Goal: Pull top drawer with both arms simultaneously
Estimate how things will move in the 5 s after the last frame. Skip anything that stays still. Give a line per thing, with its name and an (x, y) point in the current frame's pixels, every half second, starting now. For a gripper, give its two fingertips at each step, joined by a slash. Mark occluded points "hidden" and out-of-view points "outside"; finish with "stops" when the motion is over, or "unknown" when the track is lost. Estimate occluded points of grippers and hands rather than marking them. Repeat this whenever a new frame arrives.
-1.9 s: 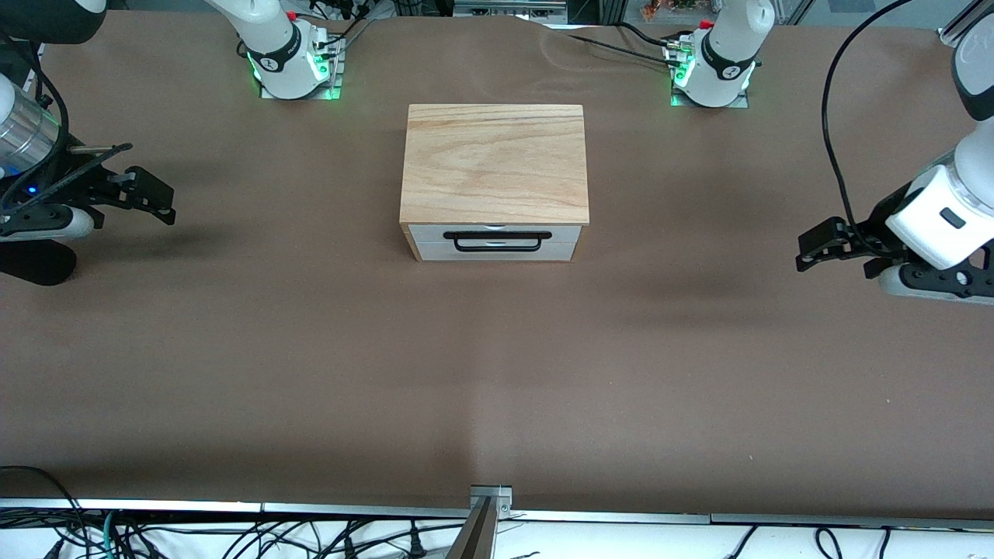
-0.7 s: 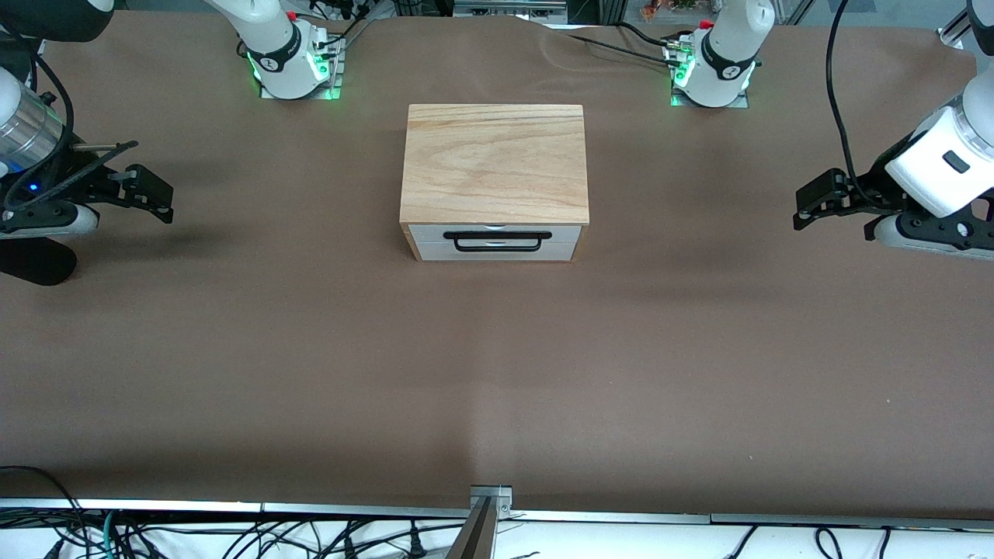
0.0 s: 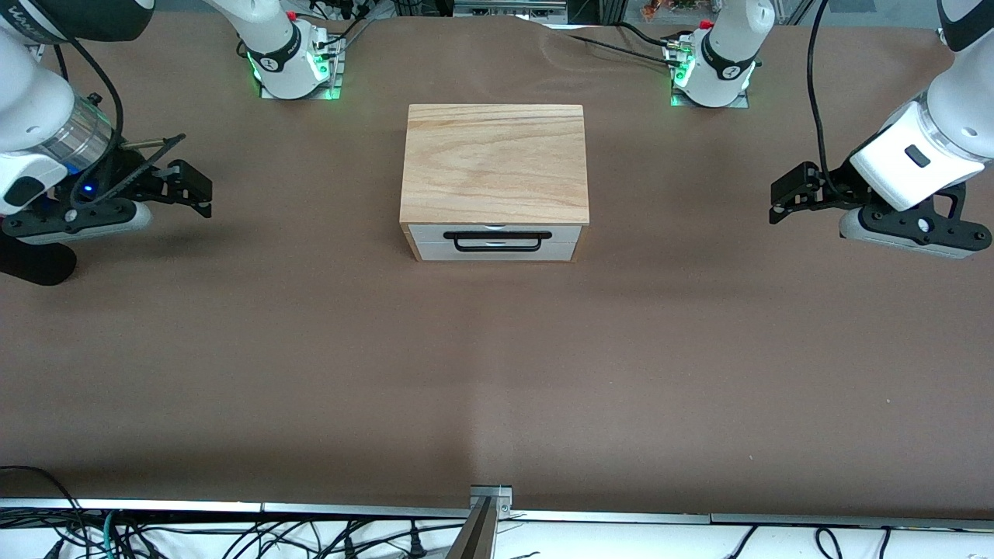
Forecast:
robot's left gripper: (773, 217)/(838, 229) (779, 220)/(842, 232) (718, 250)/(768, 262) (647, 255)/(682, 267) (602, 264)/(618, 278) (580, 263)/(586, 275) (554, 250)/(557, 263) (537, 248)/(540, 259) (533, 249)/(535, 255) stops
robot's right gripper: (140, 223)/(204, 214) (207, 234)/(260, 220) (315, 236)/(356, 218) (392, 251)/(423, 238) (429, 263)/(457, 251) (454, 274)/(480, 264) (451, 263)/(473, 255) (454, 255)/(471, 248) (458, 253)/(470, 248) stops

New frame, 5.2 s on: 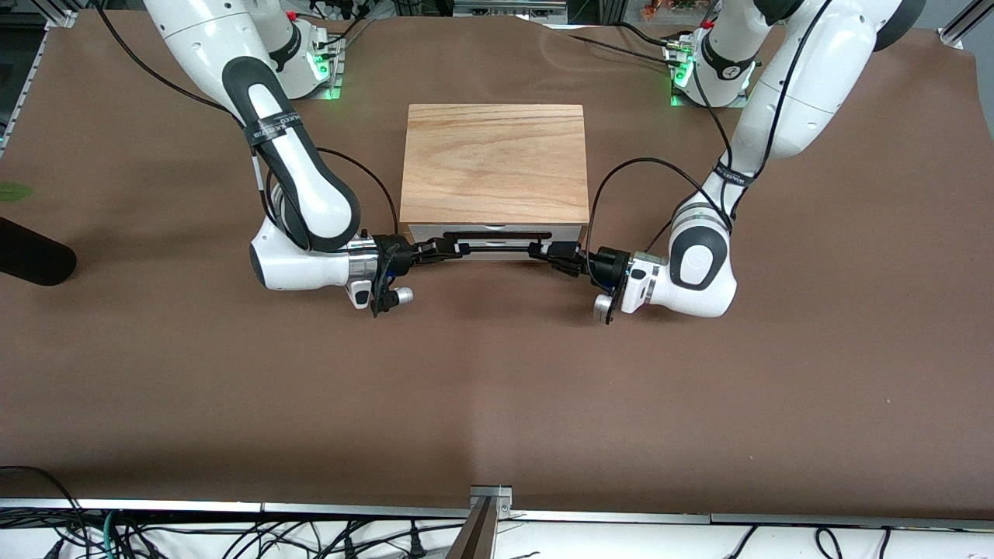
wooden drawer with white front and black handle: (494, 185) (494, 192) (494, 211) (494, 230) (494, 240) stops
robot's left gripper: (529, 248)/(530, 251) (529, 255)/(531, 258) (530, 274)/(531, 277) (529, 296)/(530, 300) (530, 312)/(531, 315) (531, 315)/(532, 319) (538, 317)/(542, 329) (542, 317)/(549, 331) (607, 315)/(631, 345) (696, 296)/(731, 335) (797, 278)/(847, 318)
robot's right gripper: (462, 251)/(468, 248) (461, 259)/(468, 256) (461, 278)/(467, 275) (459, 299)/(465, 297) (451, 321)/(454, 320) (451, 330)/(451, 330) (430, 337)/(432, 336) (375, 331)/(397, 317) (247, 313)/(287, 292) (156, 270)/(207, 256) (122, 239)/(179, 229)

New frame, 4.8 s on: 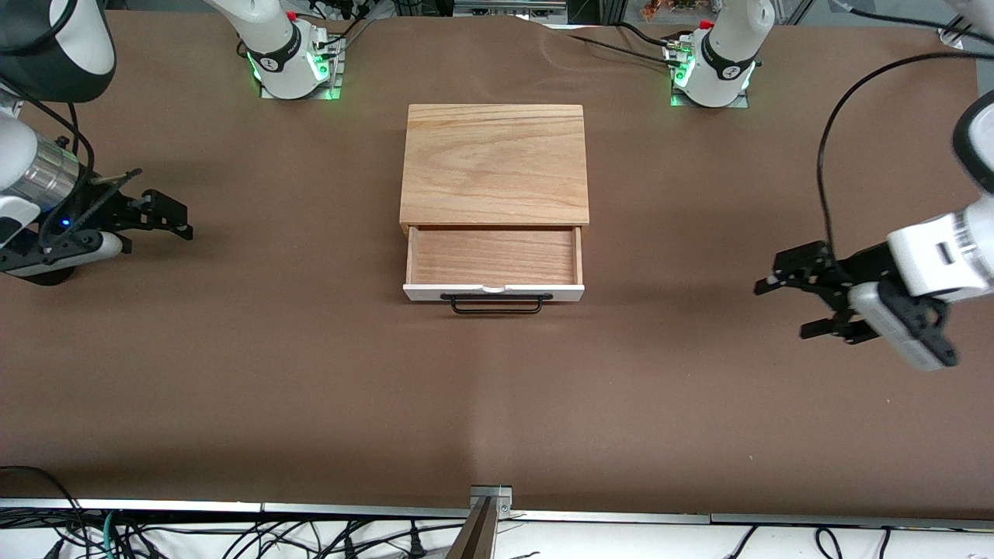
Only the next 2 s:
robot's left gripper: (758, 290)/(800, 329) (815, 247)/(871, 287) (798, 206)/(859, 216) stops
robot's right gripper: (133, 248)/(188, 236) (122, 235)/(179, 226) (112, 234)/(171, 226) stops

